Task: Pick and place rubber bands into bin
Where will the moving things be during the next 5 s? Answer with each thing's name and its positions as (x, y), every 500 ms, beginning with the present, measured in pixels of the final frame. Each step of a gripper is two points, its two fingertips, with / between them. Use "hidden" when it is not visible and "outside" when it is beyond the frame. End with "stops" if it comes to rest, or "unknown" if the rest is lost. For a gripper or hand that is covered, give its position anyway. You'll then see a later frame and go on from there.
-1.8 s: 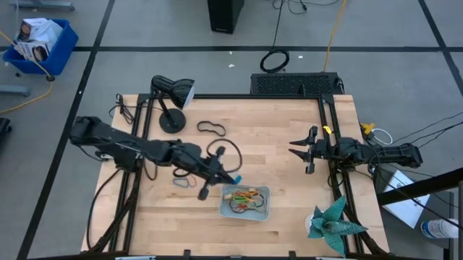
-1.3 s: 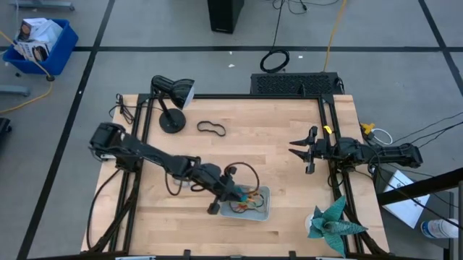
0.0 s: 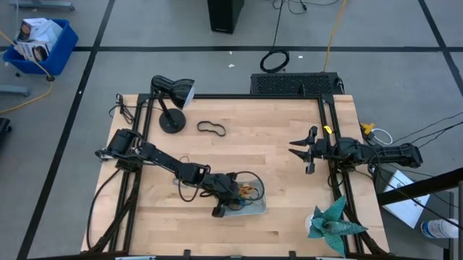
robot's left gripper: (239, 204)/(239, 204) (241, 200)/(239, 207) (241, 198)/(238, 208) (242, 196)/(239, 207) (238, 187)/(232, 199) (225, 145)/(227, 157) (222, 129)/(225, 139) (221, 128)/(224, 137) (221, 132)/(223, 141) (222, 134)/(223, 139) (224, 137)/(224, 137)

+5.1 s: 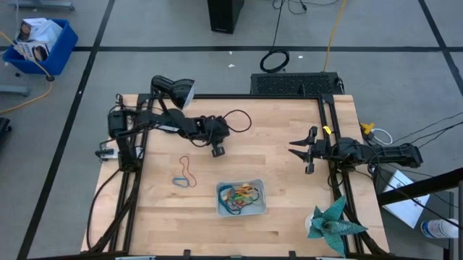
black rubber band: hidden (226, 145) (221, 142) (227, 164) (235, 180) (242, 196) stops
robot's left gripper: (223, 138)/(223, 138) (227, 136)/(227, 136) (221, 146)/(221, 146) (226, 168)/(225, 169) (237, 191)/(237, 191) (244, 201)/(244, 202) (244, 199)/(244, 199) (245, 196)/(245, 199) (245, 193)/(244, 196) (229, 172)/(228, 176) (211, 176)/(210, 179)

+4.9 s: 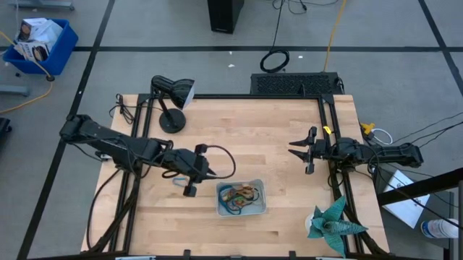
light blue rubber band: (181, 182) (181, 182) (181, 182) hidden hidden hidden hidden hidden hidden (200, 177) (204, 170)
robot's left gripper: (216, 175)/(215, 178) (202, 176)/(202, 179) (193, 174)/(193, 179) (190, 179)/(191, 189) (184, 180)/(185, 187) (182, 182)/(183, 189) (183, 182)/(184, 189) (183, 182)/(183, 188) (189, 187)/(189, 187) (196, 184)/(196, 184) (203, 170)/(203, 170)

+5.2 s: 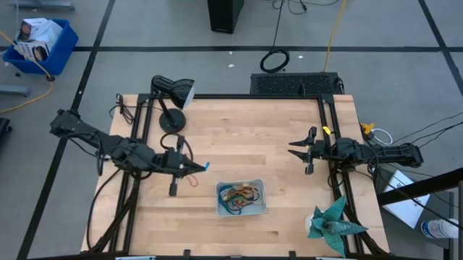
light blue rubber band: (207, 166) (224, 176) (229, 184) (234, 191) (237, 195) (236, 195) stops
robot's left gripper: (206, 169)/(206, 169) (224, 178)/(224, 178) (236, 190)/(236, 191) (238, 197)/(238, 198) (237, 198)/(237, 199) (237, 197)/(237, 200) (238, 195)/(236, 202) (239, 191)/(237, 198) (226, 177)/(223, 186) (208, 163)/(208, 171) (196, 171)/(197, 178)

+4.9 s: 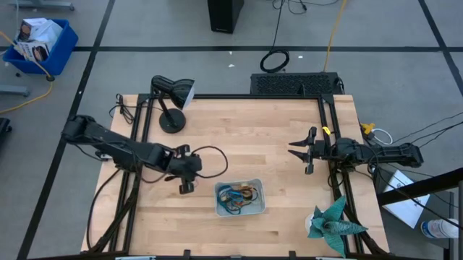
red rubber band: (190, 172) hidden hidden hidden hidden hidden (196, 158) (212, 176) (227, 195) (234, 199) (237, 199)
robot's left gripper: (197, 168)/(198, 175) (195, 178)/(196, 185) (193, 181)/(194, 188) (194, 183)/(194, 186) (195, 185)/(195, 185) (199, 176)/(199, 176) (196, 160)/(196, 160) (212, 168)/(212, 168) (230, 189)/(230, 189) (234, 197)/(234, 197) (234, 198)/(234, 199)

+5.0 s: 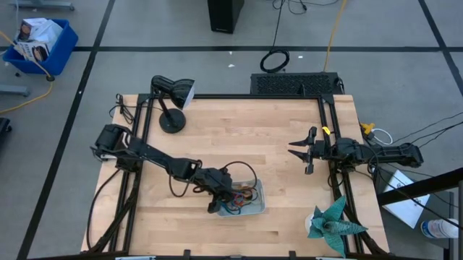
robot's left gripper: (234, 198)/(234, 199) (234, 197)/(232, 204) (230, 182)/(227, 191) (203, 157)/(201, 166) (184, 151)/(183, 159) (180, 150)/(178, 158) stops

